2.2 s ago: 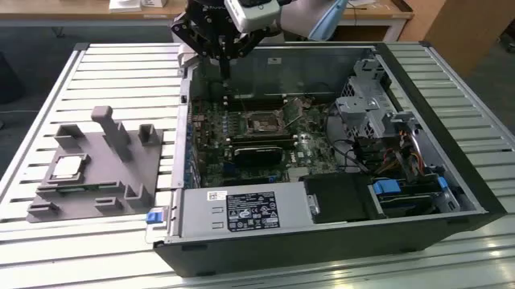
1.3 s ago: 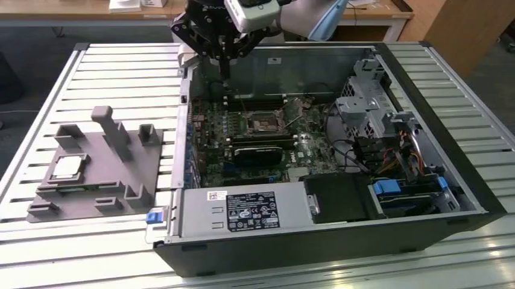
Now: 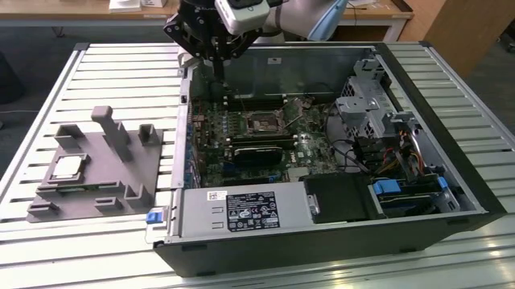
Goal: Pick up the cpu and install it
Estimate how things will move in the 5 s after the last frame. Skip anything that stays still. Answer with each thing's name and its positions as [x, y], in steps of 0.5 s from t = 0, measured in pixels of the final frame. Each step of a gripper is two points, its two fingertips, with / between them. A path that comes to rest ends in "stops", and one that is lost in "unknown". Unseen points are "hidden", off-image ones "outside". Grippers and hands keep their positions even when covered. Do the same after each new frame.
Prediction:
gripper: [221, 83]/[221, 83] [218, 84]/[218, 84] [215, 84]/[215, 84] [210, 85]/[210, 85] [209, 85]/[208, 85] [206, 86]/[206, 86] [206, 86]/[205, 86] [204, 86]/[204, 86] stops

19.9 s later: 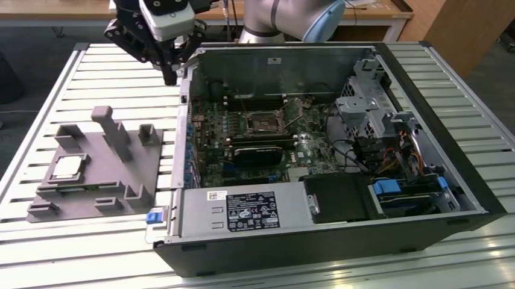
gripper: [174, 87]/[174, 87] [173, 88]/[173, 88] [173, 88]/[172, 88] [172, 88]/[172, 88] [171, 88]/[171, 88] [170, 88]/[170, 88] [169, 88]/[169, 88] [167, 88]/[167, 88] [165, 88]/[165, 88] stops

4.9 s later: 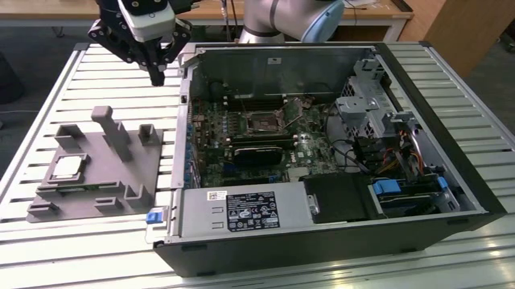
gripper: [162, 88]/[162, 88] [161, 88]/[160, 88] [159, 88]/[159, 88] [158, 88]/[157, 88] [156, 88]/[156, 88] [155, 88]/[154, 88] [153, 89]/[153, 89] [152, 89]/[152, 89] stops

